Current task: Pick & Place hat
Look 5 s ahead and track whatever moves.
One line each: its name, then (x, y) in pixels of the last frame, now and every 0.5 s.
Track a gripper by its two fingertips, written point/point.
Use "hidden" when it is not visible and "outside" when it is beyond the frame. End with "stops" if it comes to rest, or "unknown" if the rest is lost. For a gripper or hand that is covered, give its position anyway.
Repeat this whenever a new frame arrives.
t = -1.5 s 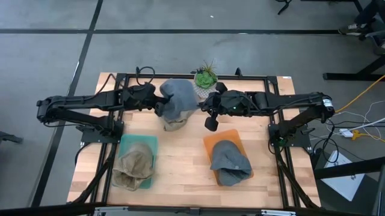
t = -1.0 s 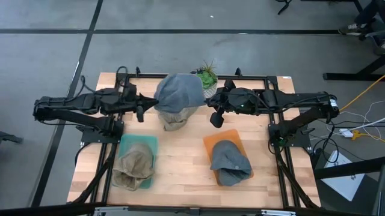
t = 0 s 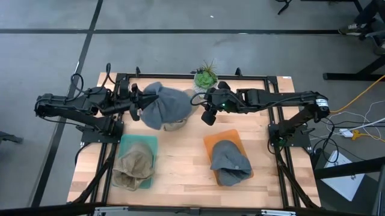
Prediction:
blue-gray cap: (167, 106) (171, 102) (176, 98) (176, 98) (179, 97) (176, 107) (176, 119) (177, 125) (180, 130) (179, 130) (179, 120)
robot's left gripper: (158, 95)/(159, 96) (161, 89)/(161, 90) (172, 88)/(172, 89) (175, 87)/(175, 88) (178, 88)/(178, 89) (175, 97)/(176, 99) (171, 114)/(172, 120) (173, 109)/(175, 119) (175, 115)/(176, 125) (177, 118)/(177, 119) (174, 109)/(175, 109)
robot's right gripper: (201, 103)/(203, 98) (188, 110)/(191, 100) (174, 112)/(178, 102) (175, 103)/(181, 94) (176, 98)/(181, 91) (184, 97)/(184, 97) (183, 109)/(184, 108) (183, 115)/(183, 115) (182, 121)/(182, 121) (184, 124)/(184, 124) (189, 128)/(191, 122)

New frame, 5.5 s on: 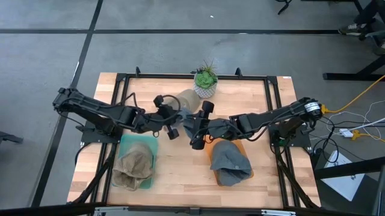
blue-gray cap: (186, 122) (189, 125) (191, 126) (198, 133) (210, 143) (222, 153) (228, 157) (226, 157) (224, 156) (226, 152) (224, 154)
robot's left gripper: (182, 112)/(182, 112) (187, 114)/(187, 114) (188, 119)/(188, 120) (185, 131)/(185, 136) (183, 133)/(183, 137) (183, 132)/(183, 137) (183, 130)/(183, 134) (183, 129)/(183, 133) (183, 126)/(183, 130) (182, 123)/(183, 127) (182, 123)/(183, 127)
robot's right gripper: (184, 126)/(186, 116) (188, 122)/(191, 113) (191, 117)/(192, 116) (208, 116)/(208, 116) (230, 120)/(230, 120) (236, 138)/(236, 137) (233, 155)/(233, 154) (230, 154)/(230, 153) (229, 146)/(229, 145) (231, 133)/(231, 132) (225, 137)/(225, 136)

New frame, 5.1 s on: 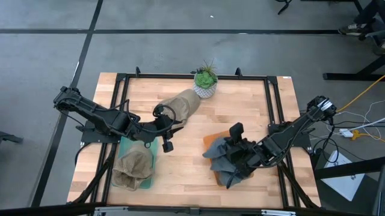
blue-gray cap: (223, 155) (224, 156) (225, 157) (226, 158) (227, 159) (230, 163) (235, 166) (239, 166) (242, 163) (241, 161) (240, 160)
blue-gray cap: (230, 163) (230, 163) (230, 163) (230, 163) (232, 164) (234, 166) (236, 167) (237, 165) (240, 162) stops
orange cutting board: (228, 157) (228, 157) (228, 157) (228, 157) (229, 158) (231, 160) (232, 161) (233, 160) (237, 157) stops
robot's left gripper: (182, 123)/(183, 127) (182, 122)/(183, 126) (181, 120)/(183, 124) (184, 111)/(186, 115) (185, 108)/(186, 112) (181, 116)/(183, 120) (180, 119)/(181, 123) (180, 119)/(181, 123) (180, 119)/(181, 123) (180, 119)/(181, 122) (183, 120)/(183, 123)
robot's right gripper: (224, 139)/(224, 138) (233, 151)/(233, 150) (232, 165)/(232, 164) (233, 161)/(234, 156) (239, 173)/(242, 165) (229, 160)/(232, 153) (208, 165)/(208, 164) (218, 171)/(218, 171) (224, 168)/(224, 167) (222, 160)/(222, 160) (223, 149)/(225, 143)

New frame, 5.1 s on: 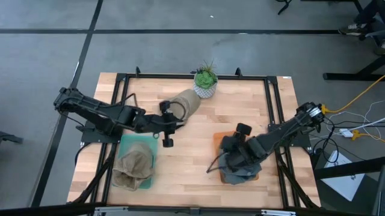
tan cap: (179, 109) (179, 109) (179, 109) (179, 109) (179, 109) (178, 109) (176, 109) (173, 109) (171, 111) (168, 121) (165, 132)
robot's left gripper: (184, 122)/(184, 125) (182, 115)/(182, 116) (181, 109)/(181, 115) (175, 109)/(171, 116) (173, 110)/(170, 116) (173, 115)/(172, 117) (176, 109)/(176, 110) (168, 91)/(169, 92) (171, 93)/(171, 94) (172, 106)/(173, 107) (164, 118)/(164, 119)
robot's right gripper: (227, 147)/(230, 140) (227, 140)/(230, 132) (231, 142)/(235, 136) (233, 153)/(235, 146) (230, 156)/(233, 149) (230, 156)/(233, 149) (228, 154)/(231, 146) (218, 144)/(222, 137) (205, 136)/(209, 130) (212, 136)/(217, 129) (212, 136)/(217, 130)

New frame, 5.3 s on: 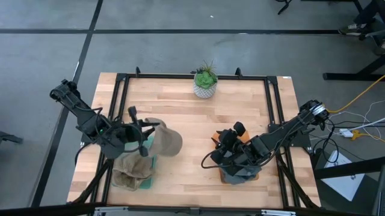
tan cap: (163, 139) (149, 151) (142, 146) (138, 150) (135, 154) (134, 164) stops
robot's left gripper: (161, 123)/(161, 124) (148, 133)/(148, 134) (134, 131)/(135, 132) (133, 134)/(134, 135) (132, 140)/(132, 141) (127, 161)/(127, 163) (134, 160)/(133, 168) (132, 157)/(130, 166) (136, 143)/(134, 152) (146, 143)/(143, 153) (153, 130)/(153, 140)
robot's right gripper: (212, 138)/(217, 132) (207, 142)/(211, 136) (203, 143)/(208, 137) (201, 145)/(206, 139) (201, 142)/(205, 136) (200, 142)/(205, 136) (200, 145)/(204, 138) (201, 156)/(203, 149) (202, 166)/(202, 157) (207, 171)/(205, 163) (236, 149)/(234, 140)

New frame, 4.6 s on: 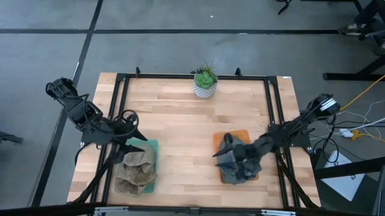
robot's left gripper: (147, 141)/(144, 151) (155, 128)/(155, 137) (160, 125)/(161, 134) (169, 121)/(169, 129) (167, 115)/(167, 123) (161, 116)/(160, 124) (156, 113)/(156, 121) (153, 109)/(153, 116) stops
robot's right gripper: (212, 167)/(210, 159) (241, 145)/(239, 137) (239, 136)/(238, 128) (236, 126)/(236, 119) (237, 120)/(238, 113) (237, 118)/(239, 112) (236, 121)/(238, 115) (236, 122)/(237, 116) (236, 124)/(237, 119) (236, 121)/(237, 115) (236, 121)/(237, 115)

